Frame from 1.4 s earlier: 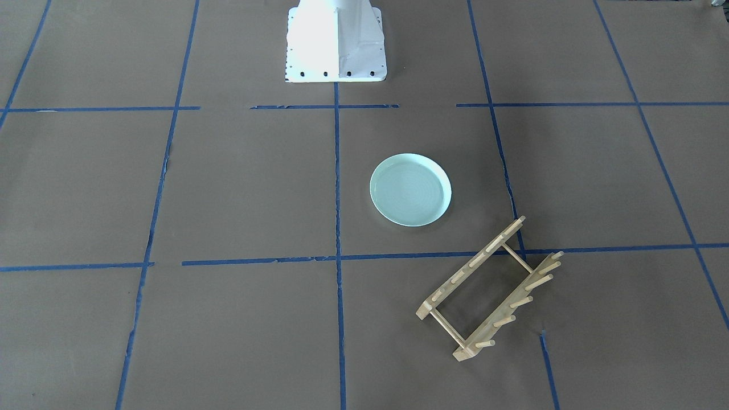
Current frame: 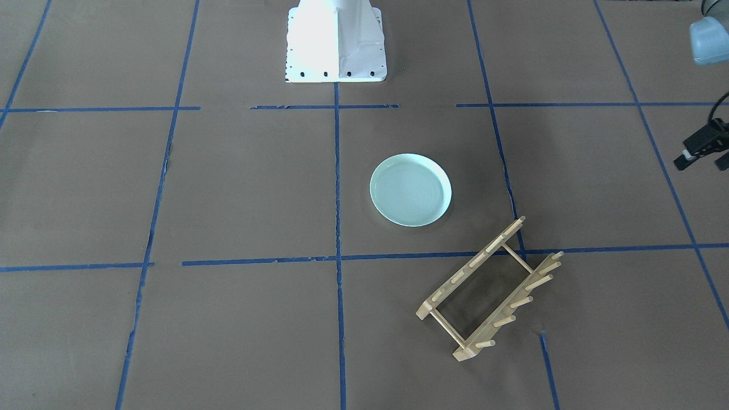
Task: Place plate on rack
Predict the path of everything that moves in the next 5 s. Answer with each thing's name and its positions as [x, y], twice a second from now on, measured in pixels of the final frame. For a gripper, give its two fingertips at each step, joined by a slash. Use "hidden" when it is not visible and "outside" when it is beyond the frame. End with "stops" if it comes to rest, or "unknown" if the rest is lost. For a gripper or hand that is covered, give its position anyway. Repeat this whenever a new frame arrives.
light green plate: [410, 190] [410, 190] [410, 190] [410, 190] [413, 194] [416, 199] [430, 209] [453, 225] [476, 240] [493, 261] [505, 287]
robot's left gripper: [714, 168]/[676, 167] [557, 176]/[521, 181] [447, 179]/[408, 190] [396, 183]/[360, 195] [389, 202]/[360, 211] [383, 210]/[371, 213] [377, 212]/[375, 212] [380, 199]/[379, 199] [437, 207]/[436, 207] [499, 249]/[499, 248] [510, 269]/[510, 269]

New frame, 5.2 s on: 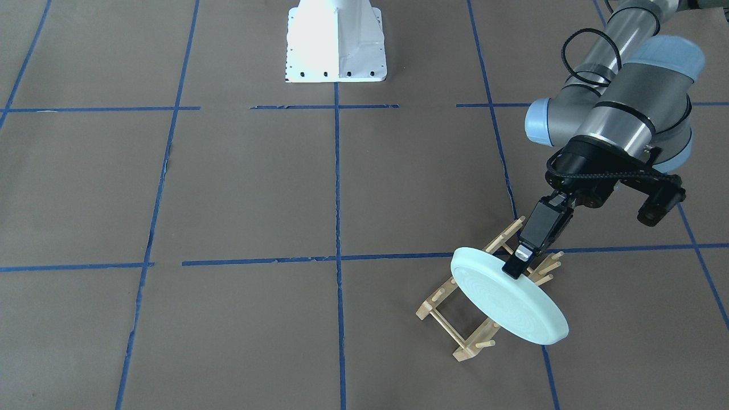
light green plate: [509, 296] [498, 298] [486, 299] [481, 303] [476, 308] stops
robot's left gripper: [507, 275]/[507, 274] [492, 279]/[492, 279] [479, 281]/[478, 281] [479, 284]/[477, 283] [512, 277]/[497, 273] [652, 255]/[620, 253] outside outside outside outside outside

